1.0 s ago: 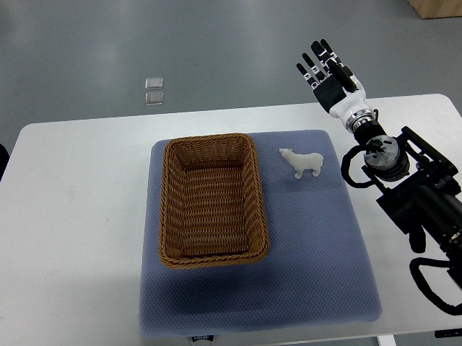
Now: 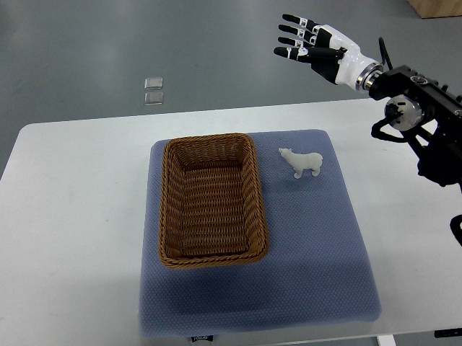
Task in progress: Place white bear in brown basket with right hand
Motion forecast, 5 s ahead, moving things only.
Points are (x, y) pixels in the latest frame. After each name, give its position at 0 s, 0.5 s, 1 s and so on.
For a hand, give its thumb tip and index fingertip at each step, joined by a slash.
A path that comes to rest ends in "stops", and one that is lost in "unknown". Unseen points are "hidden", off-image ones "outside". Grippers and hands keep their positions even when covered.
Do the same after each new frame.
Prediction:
white toy bear: (302, 163) (302, 163) (302, 163) (302, 163) (302, 163) (303, 157) (314, 94) (278, 65) (201, 127) (187, 175) (194, 187)
right robot hand: (276, 51)/(283, 17) (288, 137)/(266, 97) (300, 152)/(276, 117) (304, 166)/(284, 131) (303, 178)/(284, 141) (298, 169)/(291, 141) (309, 105)/(303, 74) (273, 77)/(266, 43) (200, 138)/(189, 108) (183, 187)/(175, 157) (192, 197)/(180, 167)

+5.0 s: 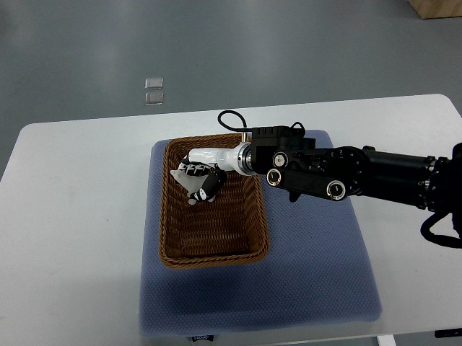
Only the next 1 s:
right robot hand: (192, 197)/(180, 167) (207, 175)/(183, 136) (238, 102)/(235, 59)

